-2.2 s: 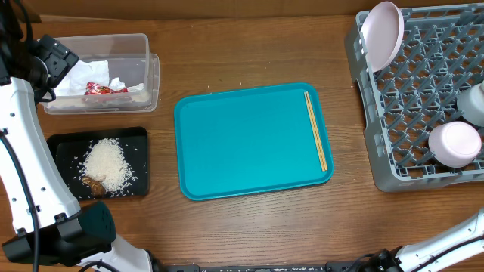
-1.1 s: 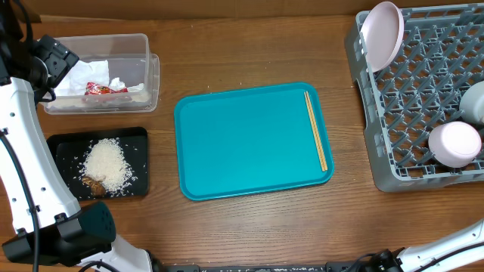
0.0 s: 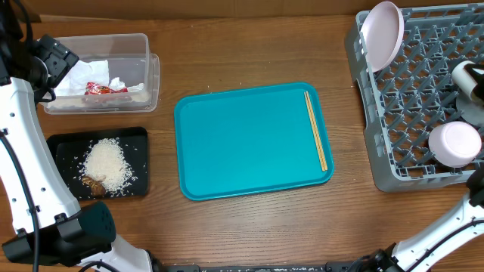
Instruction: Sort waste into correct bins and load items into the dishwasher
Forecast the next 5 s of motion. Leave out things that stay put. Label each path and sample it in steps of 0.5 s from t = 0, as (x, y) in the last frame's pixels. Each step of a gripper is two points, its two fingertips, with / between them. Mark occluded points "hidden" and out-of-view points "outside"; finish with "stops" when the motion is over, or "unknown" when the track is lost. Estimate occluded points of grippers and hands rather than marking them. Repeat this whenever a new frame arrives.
white cup: (470, 79) (482, 94) (482, 91) (482, 110) hidden hidden hidden hidden hidden hidden hidden
robot's right gripper: (470, 67)/(469, 70) outside outside outside outside outside outside outside outside outside outside

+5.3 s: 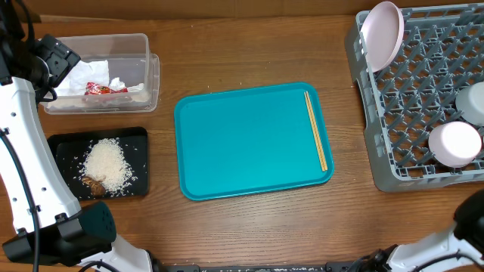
robot's right gripper: outside (455, 50)/(473, 79) (323, 85)/(355, 90) (301, 125)/(333, 127) (294, 138)/(322, 138) (291, 138)/(313, 137) (294, 140)/(315, 138) stops

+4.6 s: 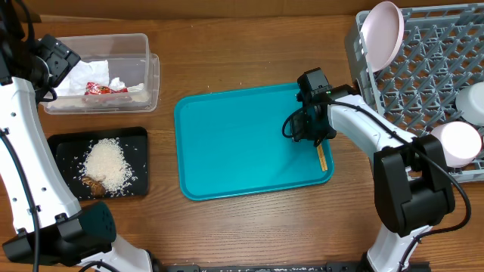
wooden chopstick: (314, 131) (311, 132) (306, 133) (309, 136) (378, 93) (410, 90) (410, 98) (412, 93) (411, 93) (392, 109) (390, 110)
robot's right gripper: (295, 135)/(316, 133) (295, 137)/(316, 135) (304, 134)/(309, 133) (310, 137)/(310, 137) (377, 82)/(377, 82) (413, 91)/(414, 91) (410, 102)/(410, 102) (419, 89)/(419, 89) (402, 90)/(426, 90) (402, 81)/(435, 85) (387, 51)/(415, 58)

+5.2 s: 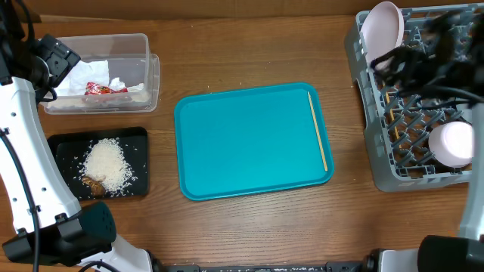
wooden chopstick: (317, 131) (317, 131) (317, 131) (316, 131) (314, 131) (306, 133) (329, 102) (405, 56) (422, 55) (417, 68) (398, 93)
robot's right gripper: (369, 68)/(394, 75) (313, 115)/(343, 120) (294, 129)/(325, 131) (295, 131)/(321, 132) (296, 132)/(321, 133) (303, 136)/(305, 136) (324, 110)/(324, 110) (413, 52)/(413, 52) (433, 58)/(434, 58) (420, 70)/(422, 70) (408, 79)/(414, 79)

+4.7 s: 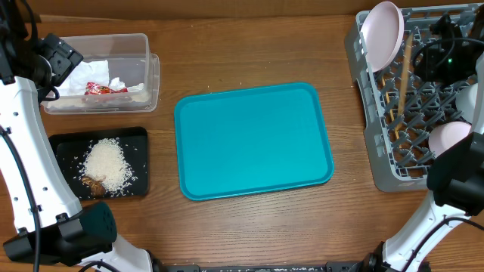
wooden chopstick: (405, 78) (393, 103) (392, 106) stops
robot's right gripper: (415, 73)/(418, 73) (405, 78)/(411, 79) (408, 68)/(415, 71) (405, 110)/(414, 114) (373, 156)/(407, 169) (373, 148)/(410, 158) (333, 164)/(370, 144) (327, 172)/(364, 150) (329, 166)/(369, 144) (352, 150)/(394, 143) (361, 150)/(402, 152)

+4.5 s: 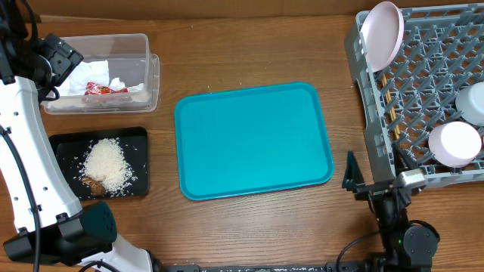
robot's left gripper: (40, 99)/(70, 62) (40, 99)/(70, 62) (40, 99)/(70, 62) (40, 99)/(70, 62) (40, 111)/(72, 74) (91, 118)/(128, 95) (127, 151)/(165, 140) (136, 165)/(173, 158) (145, 163)/(182, 162) (140, 158)/(180, 162) (138, 159)/(178, 161)
robot's right gripper: (352, 150)/(394, 143) (361, 150)/(402, 152) stops

